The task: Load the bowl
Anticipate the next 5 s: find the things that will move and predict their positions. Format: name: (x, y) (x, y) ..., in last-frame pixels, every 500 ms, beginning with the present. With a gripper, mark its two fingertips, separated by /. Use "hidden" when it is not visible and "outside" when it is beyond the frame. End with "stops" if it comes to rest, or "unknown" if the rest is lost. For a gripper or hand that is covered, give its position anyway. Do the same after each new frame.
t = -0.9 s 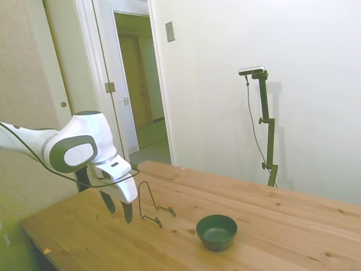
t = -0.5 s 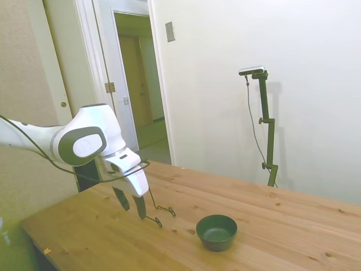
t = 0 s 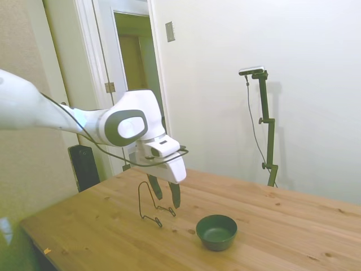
dark green bowl: (217, 233) (217, 233) (217, 233) (217, 233) (217, 233) (217, 233) (217, 233) (217, 233) (215, 232) (213, 230) (194, 214)
gripper: (176, 205)/(161, 198) (200, 206)/(183, 201) (215, 212)/(196, 207) (212, 216)/(194, 211) (212, 221)/(194, 216) (211, 226)/(194, 221) (207, 225)/(191, 220) (208, 224)/(191, 219) (204, 222)/(194, 219) (200, 218)/(196, 217) (186, 206)/(186, 206)

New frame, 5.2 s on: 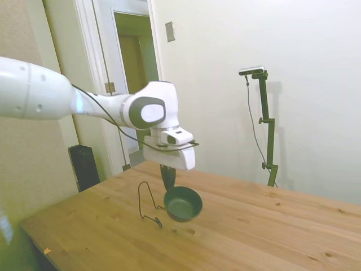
dark green bowl: (183, 204) (160, 191) (156, 189) (153, 190) (149, 190) (155, 195) (153, 194) (152, 194) (153, 199) stops
gripper: (168, 189)/(168, 189) (147, 177)/(147, 177) (146, 174)/(146, 174) (142, 175)/(142, 175) (142, 175)/(142, 175) (150, 179)/(150, 179) (147, 178)/(147, 178) (146, 179)/(146, 179) (148, 187)/(148, 187) stops

